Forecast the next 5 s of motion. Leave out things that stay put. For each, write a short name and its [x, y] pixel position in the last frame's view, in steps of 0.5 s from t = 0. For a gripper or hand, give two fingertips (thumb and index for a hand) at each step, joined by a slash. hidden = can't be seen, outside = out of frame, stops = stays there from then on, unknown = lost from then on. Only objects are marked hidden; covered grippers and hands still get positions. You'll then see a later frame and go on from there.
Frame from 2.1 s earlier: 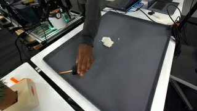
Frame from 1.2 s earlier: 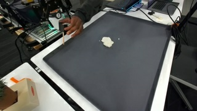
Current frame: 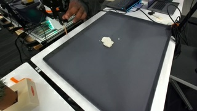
wooden stick with black handle: [63, 20] [64, 20] [65, 20] [65, 20] [71, 20] [82, 19] [94, 19] [103, 21] [108, 23] [112, 25] [114, 27]
human hand: [66, 12]/[63, 18] [82, 12]/[83, 17] outside outside outside outside outside outside outside outside outside
gripper: [62, 25]/[67, 23] [64, 24]/[66, 23] [64, 24]/[66, 23] [64, 24]/[66, 23] [66, 24]/[68, 23] [84, 23]/[85, 22] [95, 23]/[96, 22] [103, 24]/[104, 22] [109, 26]/[109, 24] [112, 29]/[113, 28] [114, 30]/[115, 28]

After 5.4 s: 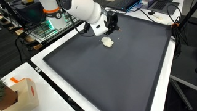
wooden stick with black handle: [116, 27] [118, 29] [119, 32] [118, 32] [116, 31] [111, 32] [101, 36] [99, 35] [100, 33] [102, 33] [105, 32]
gripper: [116, 30]/[117, 28] [118, 31]/[119, 29] [119, 34]/[120, 32] [119, 35]/[120, 33] [116, 35]/[117, 33] [111, 34]/[112, 34] [100, 40]/[101, 39] [99, 37]/[100, 37] [100, 35]/[101, 35] [101, 35]/[102, 35] [104, 35]/[105, 35]

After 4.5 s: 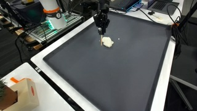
wooden stick with black handle: [102, 33] [105, 32] [105, 33] [104, 29] [104, 26] [104, 22] [105, 16] [105, 15] [106, 18] [107, 22] [108, 26]
gripper: [101, 35]/[103, 35] [105, 35]/[105, 35] [105, 35]/[105, 35] [105, 35]/[105, 35] [104, 32]/[104, 32] [104, 25]/[104, 24] [106, 19]/[106, 18] [106, 18]/[106, 18] [106, 21]/[107, 20] [108, 25]/[108, 25] [108, 29]/[109, 28]

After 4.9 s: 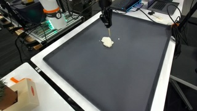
wooden stick with black handle: [108, 25] [107, 28] [107, 30] [107, 31] [107, 32] [107, 33] [107, 32] [107, 28] [108, 24] [109, 23] [111, 21]
gripper: [108, 28]/[109, 27] [108, 31]/[108, 30] [106, 32]/[107, 31] [107, 33]/[107, 33] [107, 35]/[107, 34] [107, 36]/[107, 35] [107, 36]/[108, 35] [106, 32]/[107, 31] [107, 24]/[108, 24] [108, 20]/[108, 20] [110, 22]/[111, 22]

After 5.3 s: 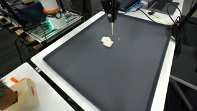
wooden stick with black handle: [112, 20] [111, 25] [106, 32] [103, 37] [102, 39] [102, 40] [100, 40] [100, 40] [101, 39] [103, 39] [105, 35]
gripper: [112, 23]/[113, 23] [111, 28]/[112, 28] [106, 35]/[108, 35] [103, 40]/[104, 40] [102, 42]/[104, 43] [101, 43]/[103, 44] [99, 43]/[100, 44] [98, 43]/[100, 44] [100, 42]/[101, 43] [102, 42]/[103, 42] [104, 38]/[105, 39]

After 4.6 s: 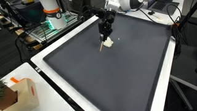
wooden stick with black handle: [103, 39] [105, 34] [106, 28] [106, 21] [109, 21] [112, 21] [116, 22] [117, 24] [117, 26] [115, 27] [116, 28]
gripper: [102, 41]/[104, 42] [105, 37]/[106, 37] [107, 30]/[108, 30] [106, 23]/[107, 23] [106, 23]/[107, 23] [113, 24]/[114, 23] [116, 25]/[116, 24] [118, 27]/[118, 26] [117, 28]/[117, 27] [116, 31]/[116, 29] [116, 31]/[116, 30]

